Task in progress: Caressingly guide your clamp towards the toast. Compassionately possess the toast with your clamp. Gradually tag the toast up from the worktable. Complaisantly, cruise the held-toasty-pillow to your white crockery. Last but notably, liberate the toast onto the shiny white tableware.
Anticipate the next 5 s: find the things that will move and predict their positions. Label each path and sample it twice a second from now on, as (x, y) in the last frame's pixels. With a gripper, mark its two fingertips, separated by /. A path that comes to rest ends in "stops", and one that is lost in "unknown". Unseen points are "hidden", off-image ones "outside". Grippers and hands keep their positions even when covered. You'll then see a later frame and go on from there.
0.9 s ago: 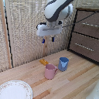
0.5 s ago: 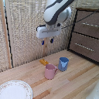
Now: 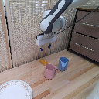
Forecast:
yellow toast: (44, 62) (44, 62) (44, 62) (44, 62) (44, 62) (45, 57) (44, 51) (44, 47) (38, 49) (30, 54) (20, 70)
gripper: (49, 48)/(43, 50) (48, 52)/(42, 55) (48, 56)/(41, 58) (48, 61)/(42, 63) (47, 62)/(43, 63) (47, 57)/(42, 58) (47, 50)/(42, 51) (46, 46)/(40, 47) (42, 45)/(36, 46) (33, 52)/(25, 54) (21, 67)/(12, 69)

